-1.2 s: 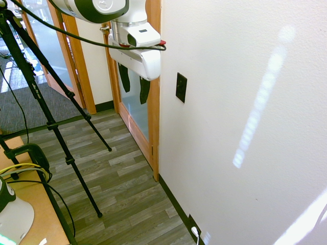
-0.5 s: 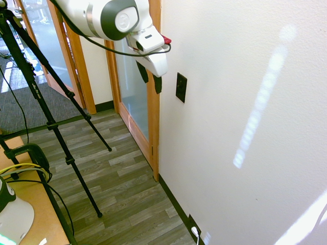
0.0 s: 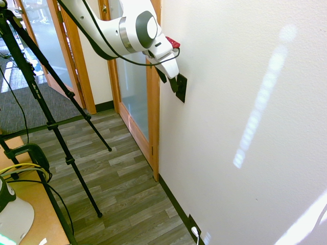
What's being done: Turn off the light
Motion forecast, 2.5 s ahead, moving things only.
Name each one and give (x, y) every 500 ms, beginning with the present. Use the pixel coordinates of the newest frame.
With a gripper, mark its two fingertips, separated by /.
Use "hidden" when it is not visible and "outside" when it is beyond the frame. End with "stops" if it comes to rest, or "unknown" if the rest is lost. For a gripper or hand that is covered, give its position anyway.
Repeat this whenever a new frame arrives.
gripper: (175, 89)/(165, 81) (182, 89)/(174, 81) (181, 85)/(176, 81) (179, 85)/(179, 85) (179, 89)/(179, 89) (178, 89)/(177, 89)

